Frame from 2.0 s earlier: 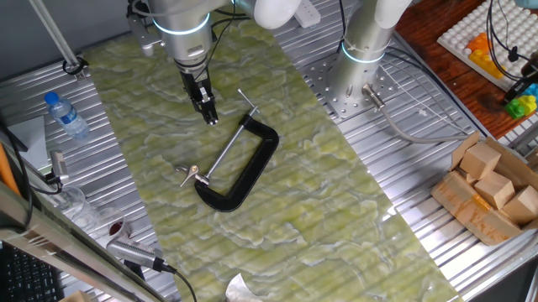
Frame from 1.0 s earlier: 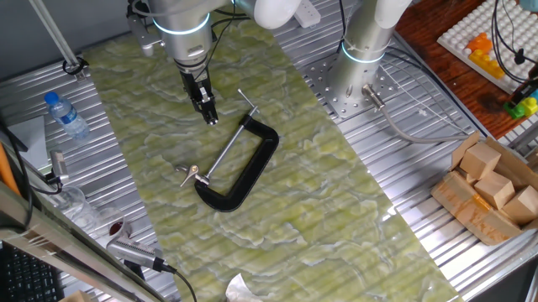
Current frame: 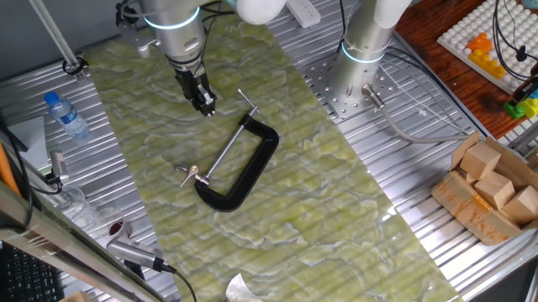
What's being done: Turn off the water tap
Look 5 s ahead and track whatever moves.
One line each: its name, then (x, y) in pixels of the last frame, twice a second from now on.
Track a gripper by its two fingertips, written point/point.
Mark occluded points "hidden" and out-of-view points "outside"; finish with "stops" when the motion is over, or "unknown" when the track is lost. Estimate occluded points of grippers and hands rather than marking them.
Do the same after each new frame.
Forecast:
green toy block: (514, 110) (514, 110) (514, 110) (514, 110) (514, 110) (514, 109) (514, 106) (516, 100) (518, 92) (521, 83) (521, 75)
left gripper: (208, 116)/(213, 113) (203, 114)/(211, 110) (195, 144)/(204, 138) (193, 162)/(202, 156) (188, 175)/(198, 169) (188, 184)/(198, 178) (189, 187)/(199, 181) (186, 186)/(196, 179) (178, 181)/(188, 174) stops
right gripper: (509, 104)/(514, 107) (509, 104)/(514, 107) (510, 107)/(515, 110) (510, 109)/(515, 112) (510, 109)/(515, 112) (510, 108)/(515, 112) (510, 105)/(515, 109) (512, 99)/(517, 103) (515, 91)/(520, 94) (517, 82)/(522, 85) (518, 75)/(523, 79)

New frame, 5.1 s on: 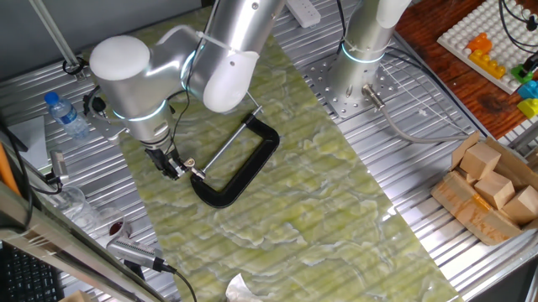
small metal water tap: (190, 167) (190, 167) (190, 167) (190, 165) (189, 163) (189, 162) (188, 161) (188, 160) (188, 160) (187, 158) (187, 155)
green toy block: (521, 74) (523, 72) (527, 68) (527, 62) (524, 60) (519, 60) (514, 60) (512, 60) stops
left gripper: (176, 180)/(186, 172) (174, 177)/(184, 170) (175, 171)/(185, 164) (177, 165)/(186, 156) (176, 161)/(185, 153) (174, 159)/(183, 150) (171, 156)/(181, 148) (170, 156)/(179, 147) (168, 155)/(177, 146) (167, 154)/(177, 144) (170, 150)/(179, 140)
right gripper: (518, 74)/(523, 77) (519, 72)/(525, 75) (523, 68)/(528, 71) (523, 63)/(528, 67) (520, 61)/(525, 65) (516, 61)/(521, 64) (511, 60)/(516, 64) (509, 60)/(514, 64) stops

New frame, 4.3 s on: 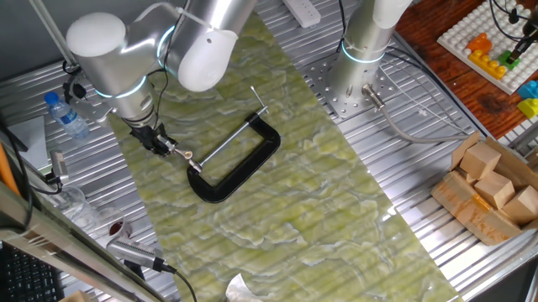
small metal water tap: (187, 159) (187, 157) (187, 154) (187, 150) (187, 147) stops
left gripper: (166, 155)/(176, 146) (169, 151)/(178, 142) (171, 147)/(181, 138) (173, 143)/(182, 133) (175, 139)/(183, 129) (176, 135)/(184, 125) (168, 135)/(178, 124) (170, 135)/(180, 127) (176, 137)/(188, 129) (176, 137)/(190, 130) (177, 137)/(192, 131)
right gripper: (506, 60)/(511, 64) (506, 60)/(511, 63) (505, 59)/(510, 62) (505, 60)/(510, 63) (504, 62)/(509, 65) (503, 64)/(508, 67) (502, 65)/(507, 69) (502, 66)/(507, 69) (503, 68)/(508, 72) (507, 75)/(512, 78) (511, 81)/(516, 85)

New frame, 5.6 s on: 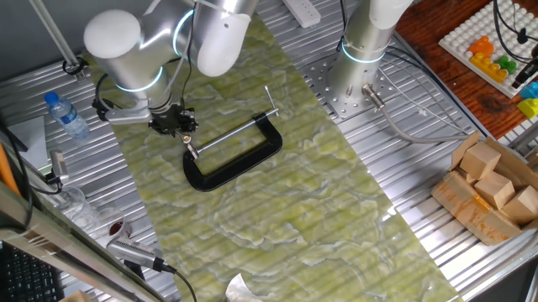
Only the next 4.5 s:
right gripper: (512, 85)/(517, 88) (514, 89)/(519, 92) (517, 90)/(522, 93) (518, 93)/(523, 97) (519, 98)/(524, 101) (520, 103)/(525, 106) (521, 107)/(526, 111) (520, 105)/(525, 108) (519, 100)/(524, 103) (518, 97)/(523, 101)

